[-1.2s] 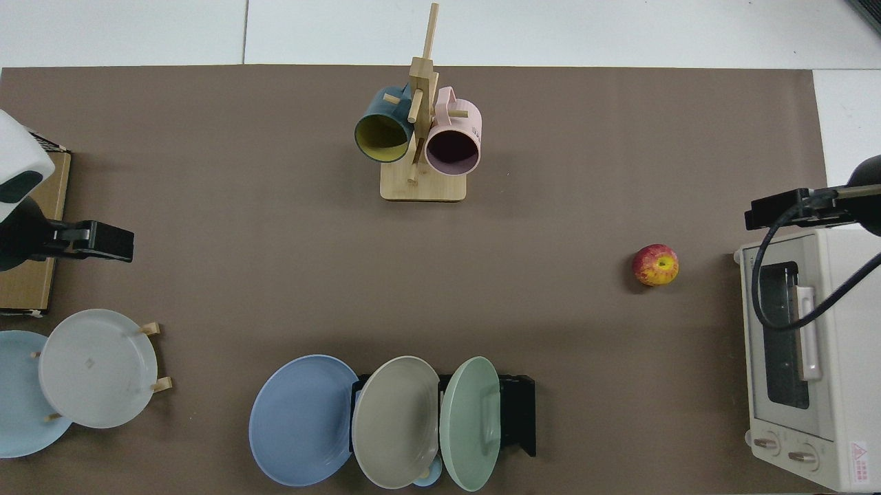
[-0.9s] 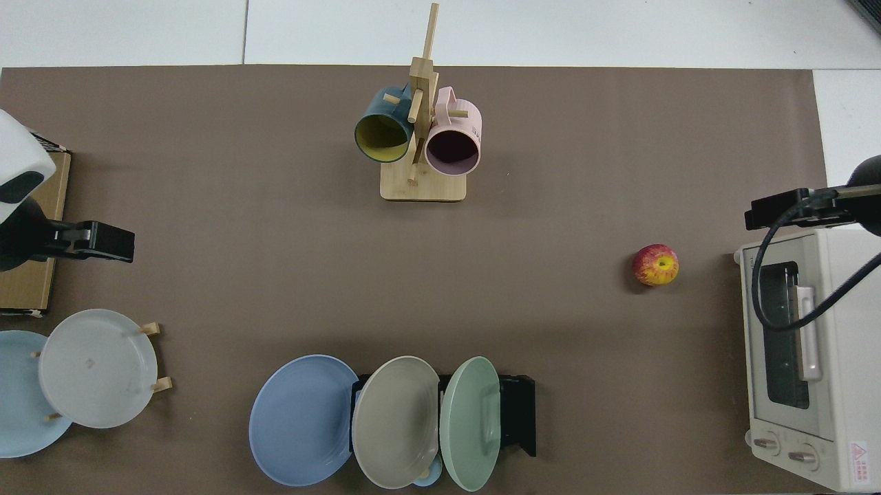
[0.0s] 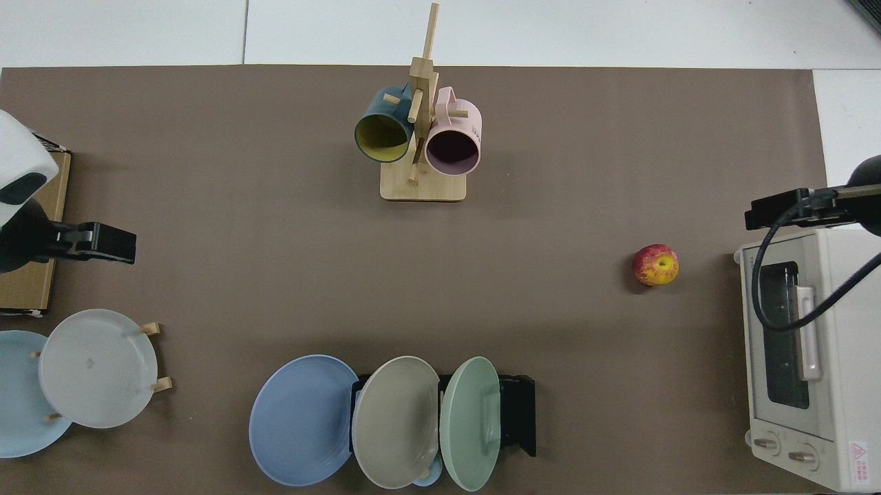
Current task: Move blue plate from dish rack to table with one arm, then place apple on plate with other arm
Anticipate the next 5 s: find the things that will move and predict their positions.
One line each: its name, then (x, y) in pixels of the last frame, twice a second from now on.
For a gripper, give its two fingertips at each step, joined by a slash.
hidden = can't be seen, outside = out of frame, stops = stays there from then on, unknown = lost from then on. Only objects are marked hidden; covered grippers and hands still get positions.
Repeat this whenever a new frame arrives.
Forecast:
blue plate: (303, 419) (303, 419) (303, 419) (303, 419) (303, 419) (302, 414) (288, 393) (287, 328) (366, 277) (410, 280) (431, 289)
robot's left gripper: (128, 256)/(48, 255) (158, 278)/(76, 278) (264, 368)/(192, 376) (277, 392)/(214, 404) (277, 407)/(239, 411) (257, 413)/(252, 413) (241, 411)/(236, 412) (228, 336)/(222, 338) (330, 285)/(325, 287) (381, 300)/(377, 301) (389, 297)/(370, 304)
robot's right gripper: (828, 219)/(753, 222) (828, 219)/(753, 222) (828, 219)/(753, 222) (828, 219)/(753, 222) (828, 219)/(753, 222) (828, 219)/(753, 222) (790, 234)/(722, 237) (722, 259)/(667, 262) (699, 260)/(647, 263) (682, 267)/(634, 269) (672, 268)/(630, 270)

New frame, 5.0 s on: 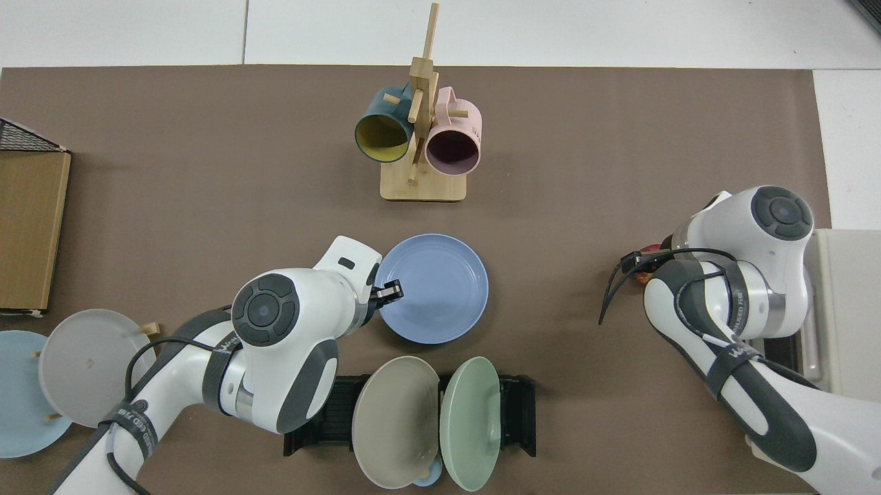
red-yellow apple: (655, 265) (661, 254) (690, 234) (637, 252) (549, 274) hidden hidden hidden (439, 301) stops
robot's left gripper: (389, 299)/(375, 304) (344, 291)/(290, 302) (230, 271)/(159, 281) (119, 280)/(39, 285) (130, 280)/(50, 284) (127, 280)/(48, 284) (128, 279)/(50, 284) (129, 279)/(51, 284) (129, 280)/(51, 284) (131, 279)/(54, 283) (124, 268)/(47, 272)
robot's right gripper: (674, 269)/(629, 271) (671, 257)/(636, 259) (711, 237)/(669, 239) (663, 253)/(618, 250) (515, 295)/(470, 283) (450, 292)/(411, 280) (449, 303)/(415, 291) (457, 313)/(417, 298) (453, 302)/(403, 284) (518, 267)/(456, 253) (707, 210)/(643, 212)

